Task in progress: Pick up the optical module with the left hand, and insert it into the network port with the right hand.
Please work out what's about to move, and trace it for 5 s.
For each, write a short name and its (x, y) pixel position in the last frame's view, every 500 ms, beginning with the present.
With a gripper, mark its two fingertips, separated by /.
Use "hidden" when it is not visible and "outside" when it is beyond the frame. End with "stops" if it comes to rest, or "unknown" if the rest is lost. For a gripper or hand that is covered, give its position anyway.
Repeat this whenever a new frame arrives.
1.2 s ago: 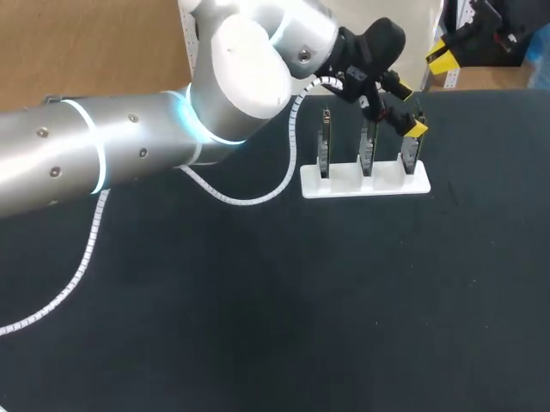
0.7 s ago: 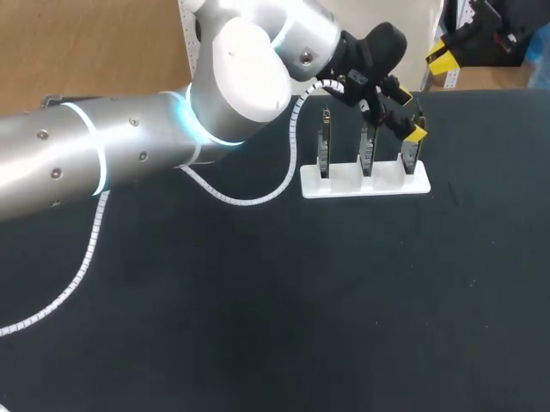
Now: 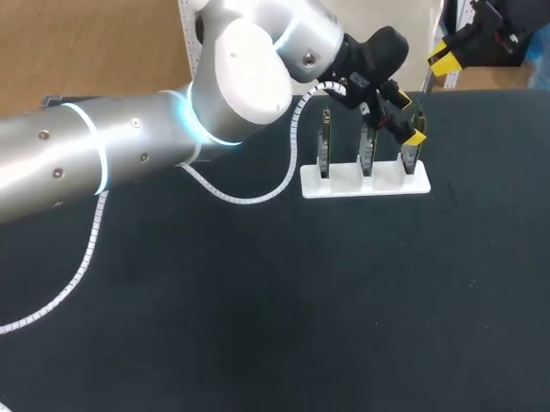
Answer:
small silver optical module: (429, 77) (425, 85) (424, 94) (422, 98) (422, 99) (421, 99) (420, 102) stops
robot's right gripper: (432, 70)/(429, 65) (429, 76)/(426, 71) (427, 86)/(425, 82) (425, 91)/(423, 86) (424, 91)/(422, 86) (424, 91)/(422, 86) (423, 94)/(421, 90) (422, 96)/(421, 91) (424, 101)/(421, 92) (435, 103)/(424, 72) (448, 85)/(437, 59)

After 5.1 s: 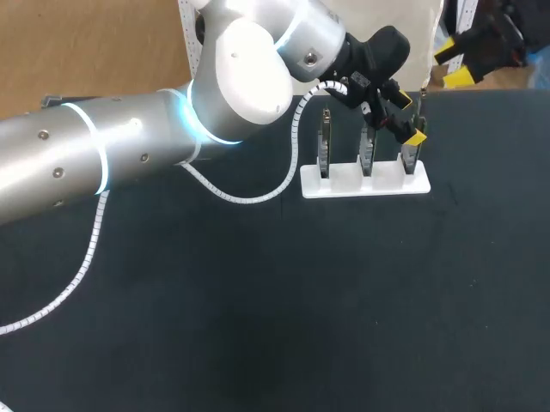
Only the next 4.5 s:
small silver optical module: (420, 105) (420, 105) (420, 105) (420, 106) (419, 112) (417, 118) stops
robot's right gripper: (444, 81)/(435, 61) (428, 73)/(428, 73) (423, 78)/(422, 77) (421, 83)/(421, 83) (423, 98)/(423, 98) (421, 104)/(421, 104) (421, 107)/(421, 107) (420, 109)/(420, 108) (419, 100)/(419, 100) (428, 83)/(428, 83)

